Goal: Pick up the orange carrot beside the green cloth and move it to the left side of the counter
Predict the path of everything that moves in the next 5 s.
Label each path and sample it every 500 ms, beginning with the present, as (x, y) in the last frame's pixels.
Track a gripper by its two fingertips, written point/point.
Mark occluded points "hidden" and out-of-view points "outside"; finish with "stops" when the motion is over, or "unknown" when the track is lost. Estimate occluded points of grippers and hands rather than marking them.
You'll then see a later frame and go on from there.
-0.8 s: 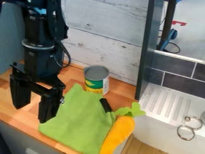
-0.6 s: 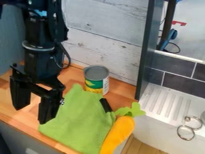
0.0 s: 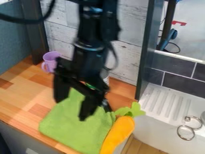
orange plush carrot with green leaves: (119, 131) (119, 131) (119, 131) (119, 131) (118, 132) (114, 132) (115, 132) (116, 131) (85, 116) (46, 99) (8, 96)
black robot gripper: (58, 102)/(82, 120) (100, 107)/(124, 129) (111, 115)/(134, 135) (120, 126)/(143, 145) (117, 128)/(139, 147) (111, 128)/(131, 146) (112, 126)/(126, 140) (113, 125)/(121, 133) (82, 108)/(88, 114) (42, 90)/(48, 96) (3, 89)/(10, 95)

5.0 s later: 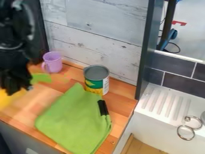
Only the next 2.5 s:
orange plush carrot with green leaves: (8, 96) hidden hidden hidden hidden (1, 89)

